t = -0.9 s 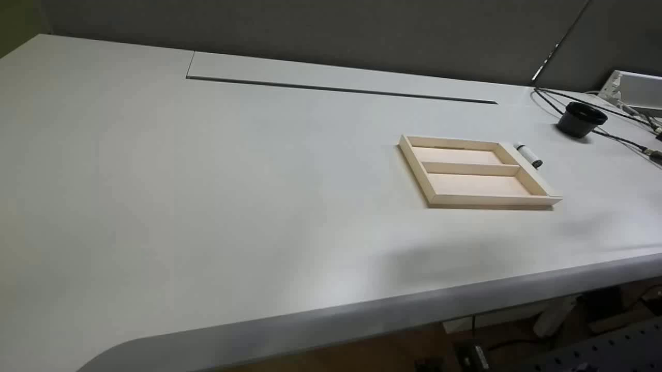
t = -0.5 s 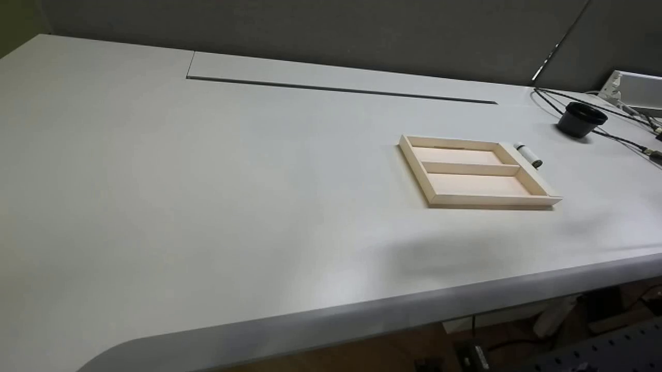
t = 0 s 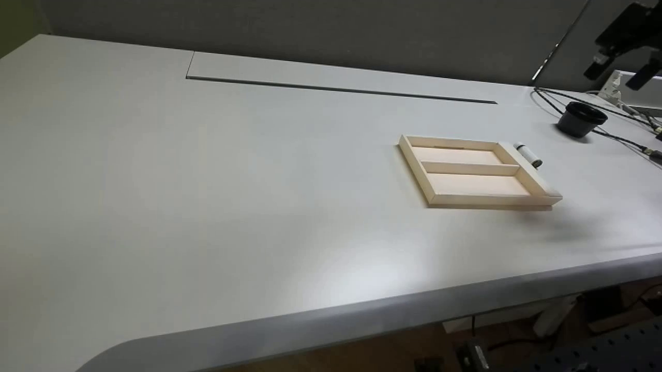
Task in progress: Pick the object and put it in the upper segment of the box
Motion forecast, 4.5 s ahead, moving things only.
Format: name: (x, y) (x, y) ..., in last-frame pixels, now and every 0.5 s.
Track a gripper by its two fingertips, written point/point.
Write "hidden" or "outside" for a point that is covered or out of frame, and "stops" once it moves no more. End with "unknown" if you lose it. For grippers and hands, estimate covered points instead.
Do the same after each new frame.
white glue stick with dark cap: (529, 155) (529, 155) (529, 155) (530, 155) (534, 157) (509, 156) (484, 155) (471, 155) stops
black robot gripper: (590, 76)/(632, 87) (580, 105)/(625, 108) (565, 114)/(604, 119) (517, 145)/(548, 149) (524, 156)/(536, 161) (501, 155)/(511, 157) (477, 154)/(486, 153) (479, 136)/(497, 132) (494, 119)/(521, 114) (494, 119)/(521, 114)

